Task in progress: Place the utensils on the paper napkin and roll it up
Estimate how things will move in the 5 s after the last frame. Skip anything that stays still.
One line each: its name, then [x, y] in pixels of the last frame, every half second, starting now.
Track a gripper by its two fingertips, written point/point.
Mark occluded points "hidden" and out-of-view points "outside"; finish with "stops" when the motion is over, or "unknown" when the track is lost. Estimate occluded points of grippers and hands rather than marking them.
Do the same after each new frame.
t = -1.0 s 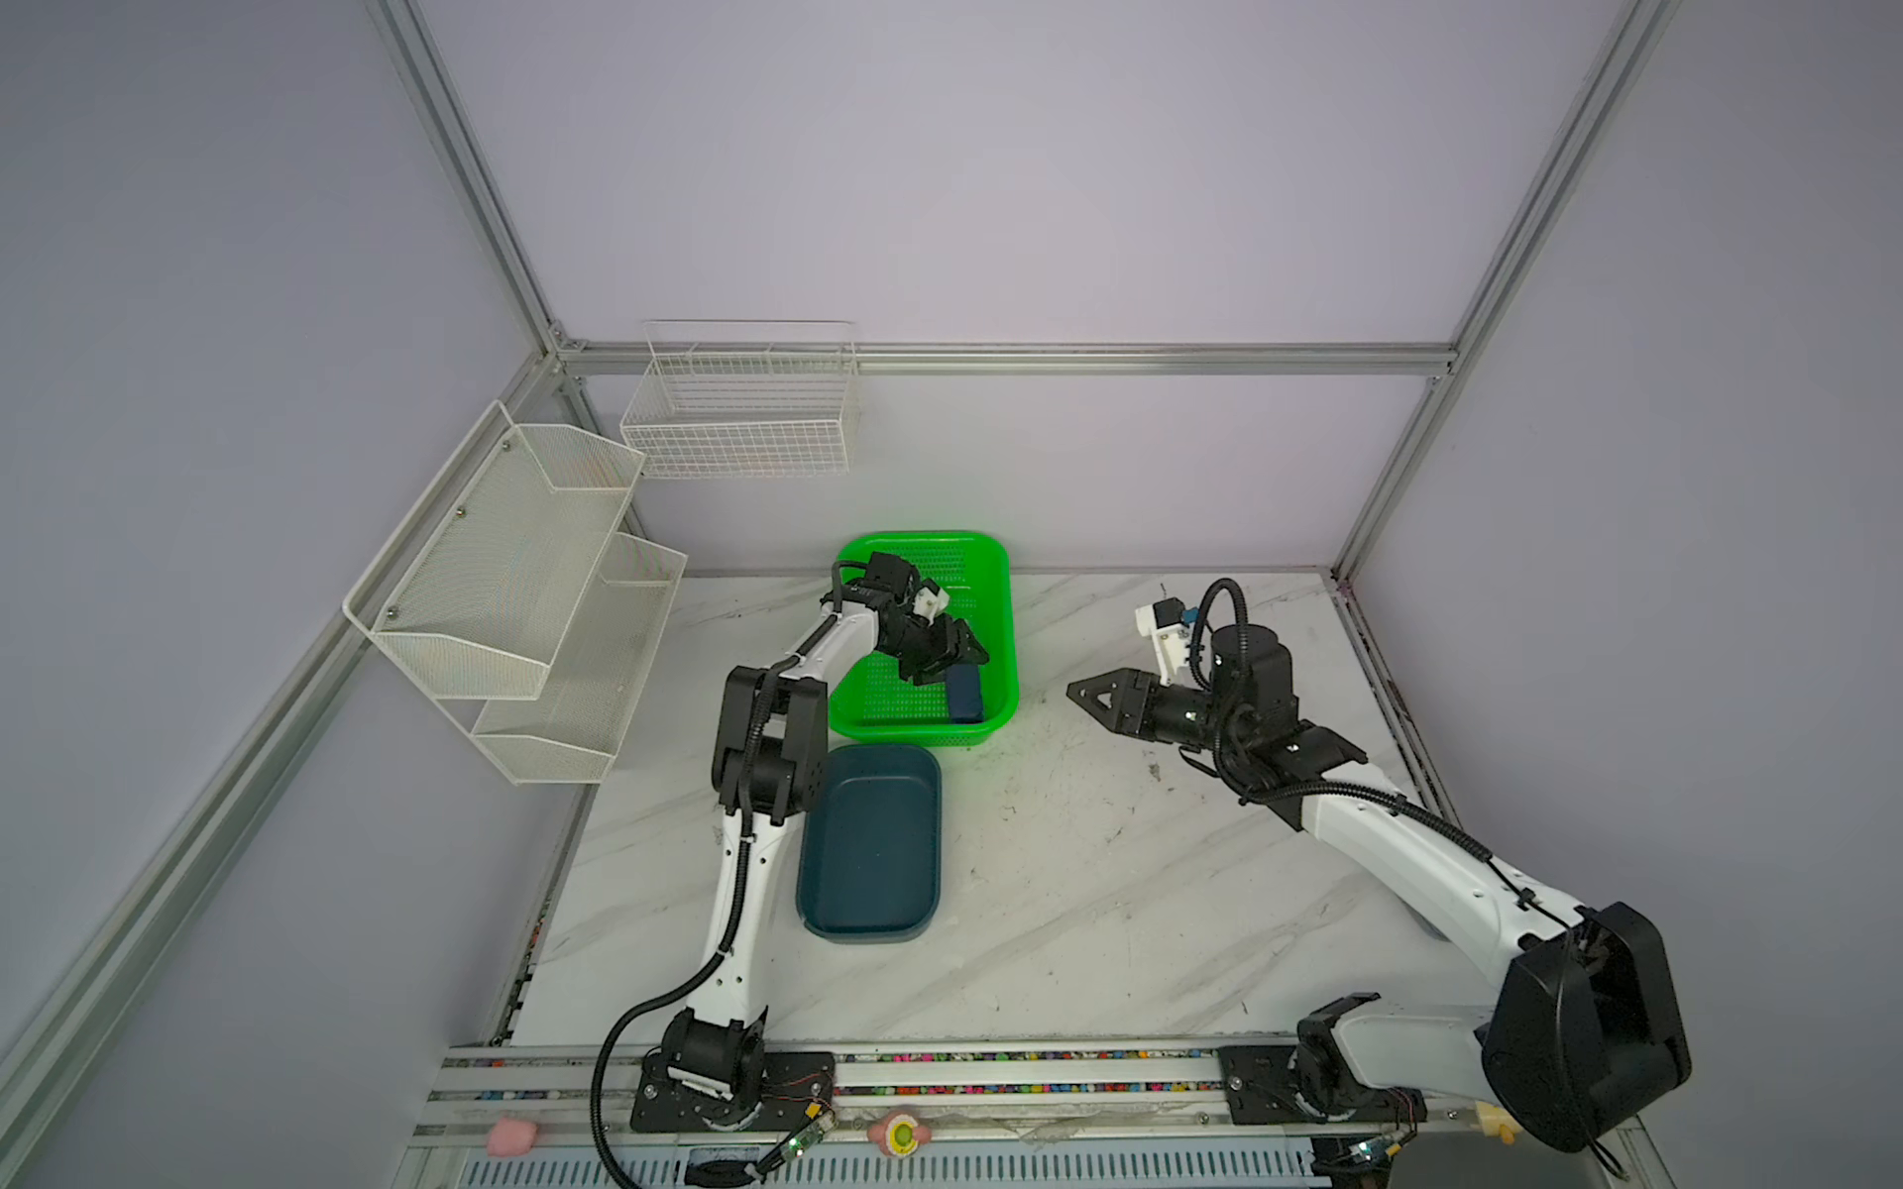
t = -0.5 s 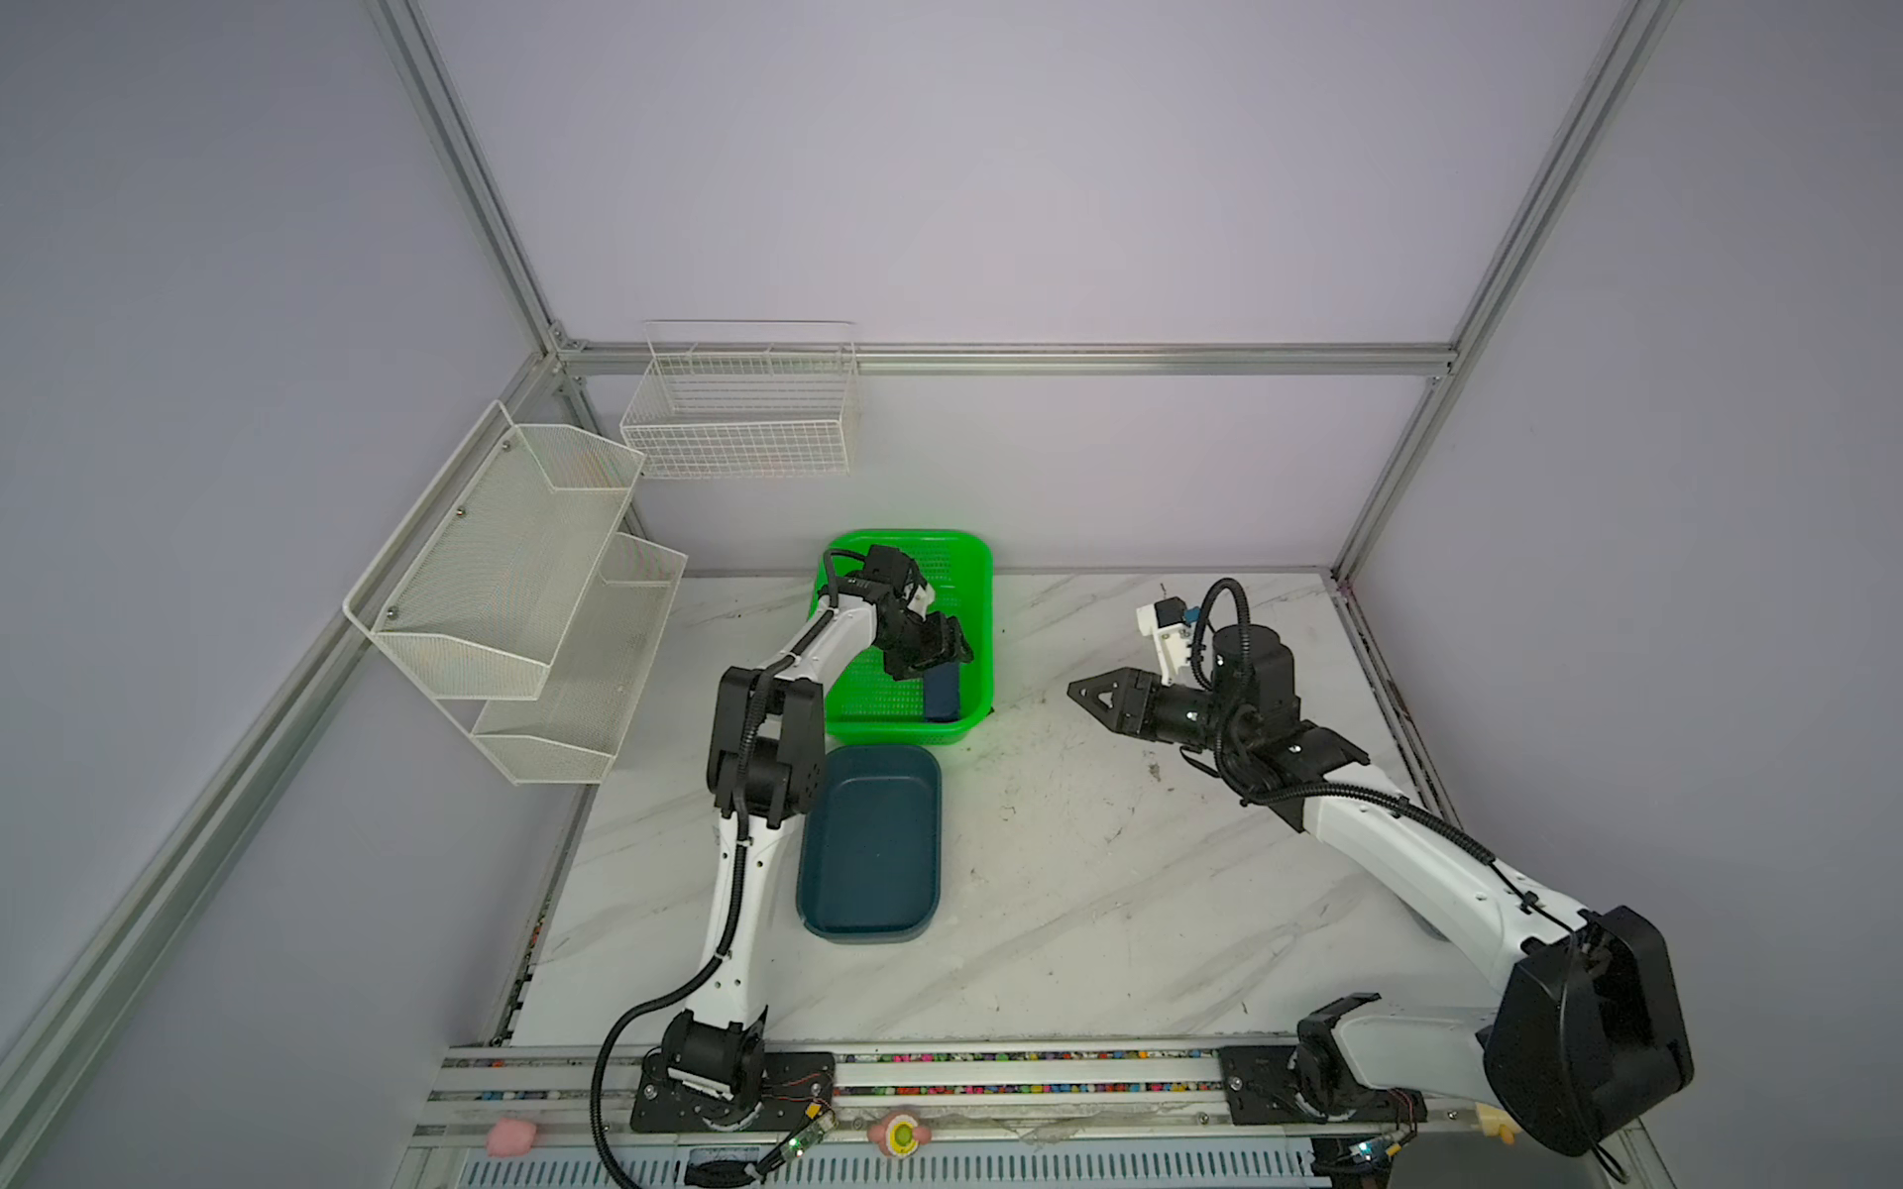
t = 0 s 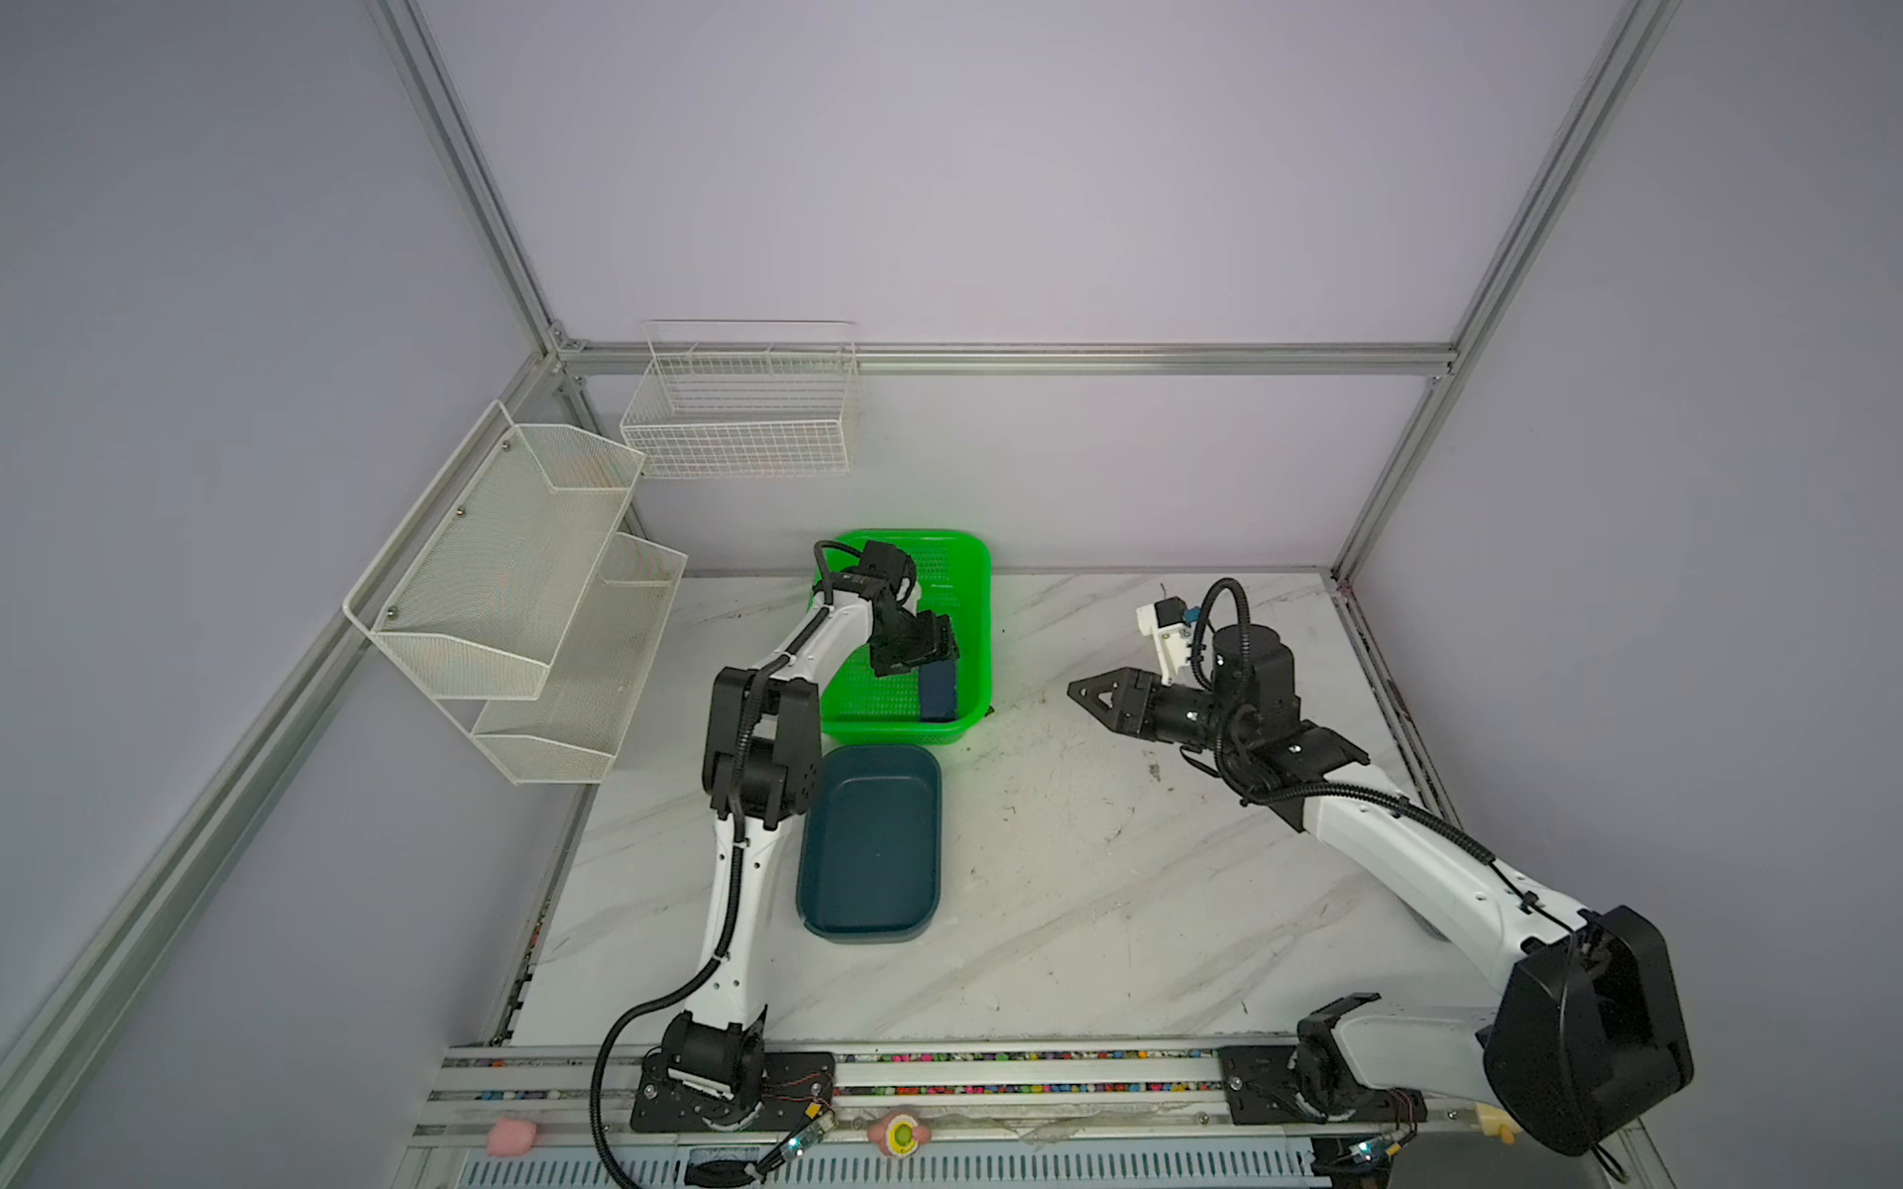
robot's left gripper: [913, 666]/[959, 654] [913, 659]/[944, 648] [918, 656]/[932, 650] [922, 654]/[939, 646] [893, 594]/[924, 585] [744, 667]/[824, 655] [690, 732]/[769, 720] [706, 732]/[781, 725] [719, 732]/[793, 726] stops
robot's right gripper: [1068, 690]/[1084, 694] [1068, 690]/[1084, 694] [1068, 690]/[1083, 695] [1068, 692]/[1084, 696] [1143, 651]/[1181, 660] [1289, 673]/[1359, 705] [1236, 683]/[1304, 700] [1208, 687]/[1276, 695] stops

